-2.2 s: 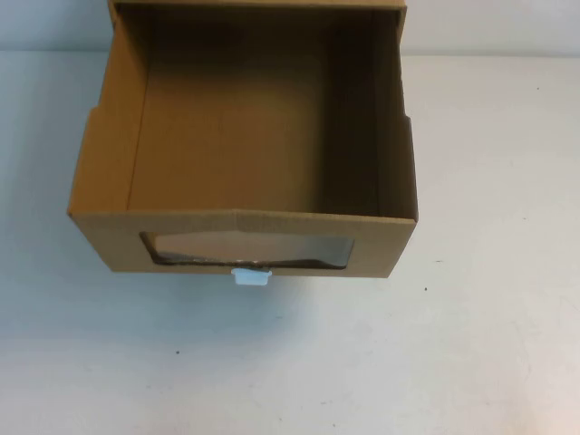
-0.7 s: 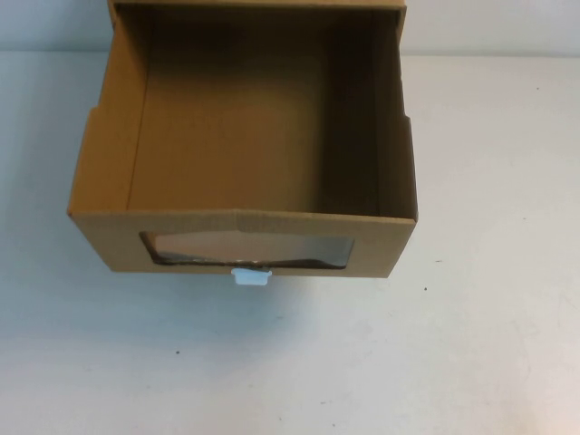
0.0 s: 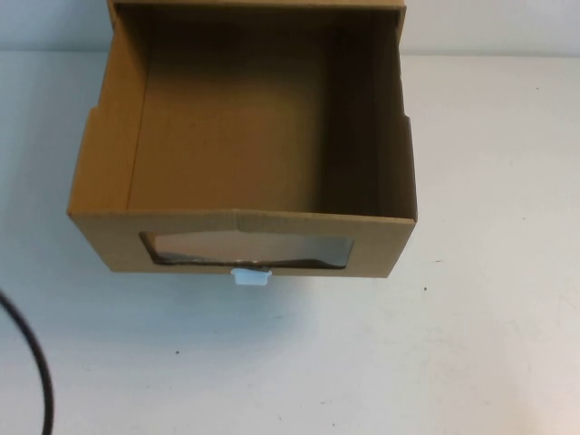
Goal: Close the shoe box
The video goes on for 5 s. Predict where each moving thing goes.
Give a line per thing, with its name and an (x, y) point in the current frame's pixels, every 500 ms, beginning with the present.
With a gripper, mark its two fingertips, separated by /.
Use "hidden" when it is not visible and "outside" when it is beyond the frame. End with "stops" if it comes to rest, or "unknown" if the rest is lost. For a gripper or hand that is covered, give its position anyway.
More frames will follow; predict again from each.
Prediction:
brown cardboard shoe box drawer with window: (246, 145) (246, 145) (246, 145) (246, 145) (246, 145) (246, 145) (246, 145) (246, 144) (247, 135) (251, 118) (253, 109)
right gripper: outside outside outside outside outside outside outside (238, 230)/(245, 257) (211, 211)/(212, 235) (211, 157)/(217, 175) (232, 132)/(241, 152)

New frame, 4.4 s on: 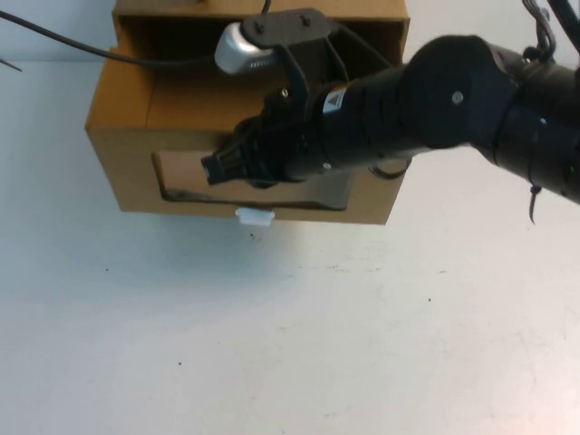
brown cardboard shoe box drawer with window: (251, 120) (253, 111) (255, 101) (256, 92) (258, 77) (259, 72) (260, 64) stops
right gripper: (207, 162)/(212, 179) (228, 137)/(236, 156) (250, 111)/(260, 133) (271, 86)/(285, 110) (271, 65)/(281, 86) (279, 36)/(286, 60) (271, 23)/(277, 45) outside outside outside outside

